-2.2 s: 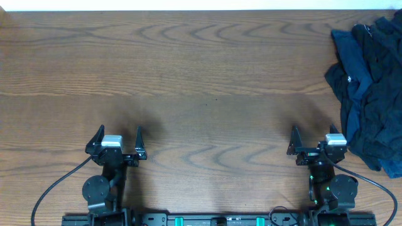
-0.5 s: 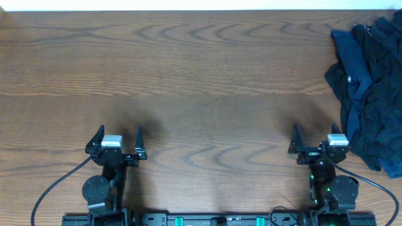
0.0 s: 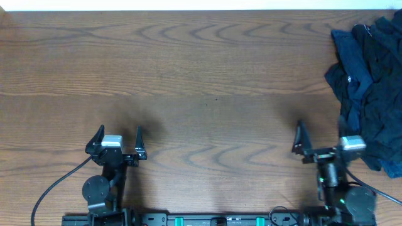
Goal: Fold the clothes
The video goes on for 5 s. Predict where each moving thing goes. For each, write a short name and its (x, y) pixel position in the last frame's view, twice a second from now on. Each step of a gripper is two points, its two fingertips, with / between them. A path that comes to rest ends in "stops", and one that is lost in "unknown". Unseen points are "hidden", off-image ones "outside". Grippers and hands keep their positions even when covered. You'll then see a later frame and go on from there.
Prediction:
robot's right gripper: (300, 119)/(338, 115) (314, 53)/(358, 50) (365, 15)/outside (384, 24)/outside (394, 24)/outside (371, 44)/(394, 46) (375, 39)/(397, 44) (381, 30)/(398, 34) (383, 31)/(395, 35) (383, 35)/(391, 38) (394, 28)/(394, 28)

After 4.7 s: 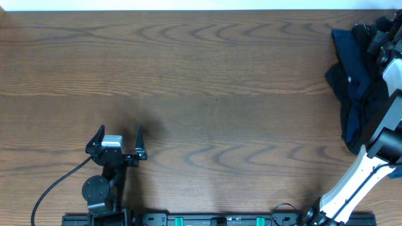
black shirt with white logo: (391, 56) (390, 55) (389, 54) (391, 56) (391, 56) (391, 56) (392, 55) (386, 53) (293, 65) (221, 79) (209, 82)
robot's right gripper: (388, 37)/(388, 37) outside (379, 9)/(380, 9) (385, 42)/(401, 49) (379, 35)/(393, 41) (381, 36)/(388, 39) (389, 33)/(389, 33) (376, 10)/(376, 10) (219, 30)/(219, 30) (146, 101)/(148, 99) (164, 78)/(181, 67)

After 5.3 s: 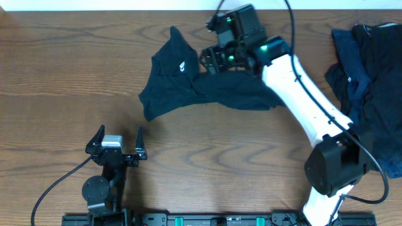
robot's left gripper: (105, 127)/(139, 127) (107, 115)/(144, 123) (109, 74)/(144, 84) (142, 79)/(167, 84) (148, 81)/(158, 83) (150, 81)/(160, 83) (150, 79)/(160, 81) (152, 79)/(160, 80) (154, 75)/(155, 75) (152, 66)/(153, 66) (144, 43)/(145, 43)
robot's right gripper: (203, 61)/(221, 54) (221, 61)/(239, 55) (222, 60)/(240, 55) (217, 63)/(234, 57) (215, 64)/(233, 58) (215, 64)/(233, 58) (215, 64)/(233, 58) (216, 64)/(232, 58) (218, 66)/(234, 61) (232, 83)/(249, 78) (248, 102)/(257, 99)

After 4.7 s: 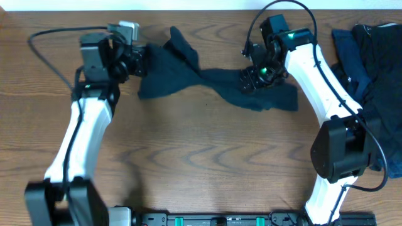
robot's right gripper: (241, 91)/(257, 86) (241, 112)/(250, 109) (241, 114)/(253, 111) (241, 109)/(252, 107) (242, 110)/(252, 109) (239, 116)/(251, 116) (243, 108)/(255, 108) (246, 107)/(253, 107) (250, 107)/(250, 107) (245, 109)/(256, 109) (246, 110)/(256, 112)

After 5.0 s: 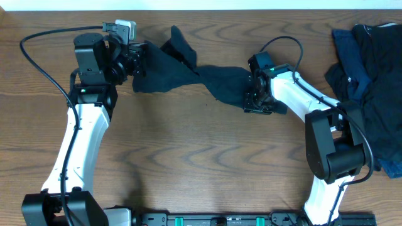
robot's left gripper: (144, 46)/(145, 46) (144, 46)/(145, 46) (144, 46)/(145, 46) (145, 47)/(146, 47) (145, 47)/(145, 47) (145, 47)/(145, 47) (145, 47)/(146, 47) (145, 48)/(146, 48) (126, 68)/(133, 66) (138, 76)/(145, 73) (144, 78)/(151, 75)
robot's right gripper: (246, 110)/(256, 112) (242, 106)/(253, 107) (242, 105)/(251, 106) (246, 107)/(246, 107) (265, 77)/(265, 77) (276, 66)/(276, 66) (286, 50)/(291, 52) (285, 67)/(300, 73) (275, 76)/(291, 80) (259, 79)/(276, 81) (258, 79)/(275, 81)

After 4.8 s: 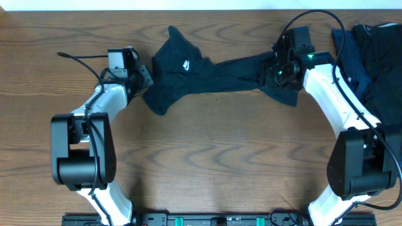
robot's left gripper: (143, 77)/(150, 74) (142, 79)/(149, 76) (144, 80)/(148, 79) (144, 80)/(148, 78) (146, 84)/(155, 80) (149, 82)/(157, 80) (149, 79)/(156, 77) (147, 79)/(154, 77) (146, 78)/(153, 76) (143, 81)/(156, 78) (147, 81)/(158, 78)

